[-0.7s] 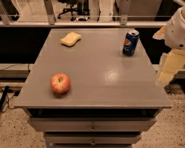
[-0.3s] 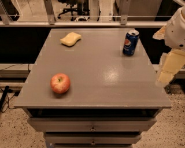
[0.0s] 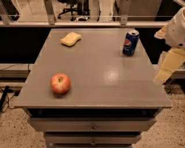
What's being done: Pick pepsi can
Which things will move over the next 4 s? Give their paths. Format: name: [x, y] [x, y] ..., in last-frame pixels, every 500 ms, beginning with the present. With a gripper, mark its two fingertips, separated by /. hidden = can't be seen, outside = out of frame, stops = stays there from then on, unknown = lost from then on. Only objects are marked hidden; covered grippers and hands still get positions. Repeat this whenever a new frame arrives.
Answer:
blue Pepsi can: [131, 43] [131, 43] [131, 43] [131, 43] [131, 43] [131, 43] [131, 43] [132, 38] [133, 33]
robot gripper with yellow fingers: [158, 82]/[156, 36] [148, 71]/[155, 35] [138, 62]/[149, 34] [132, 57]/[146, 34] [129, 52]/[143, 34] [127, 49]/[139, 34] [122, 47]/[133, 34] [123, 40]/[131, 30] [124, 34]/[129, 26]

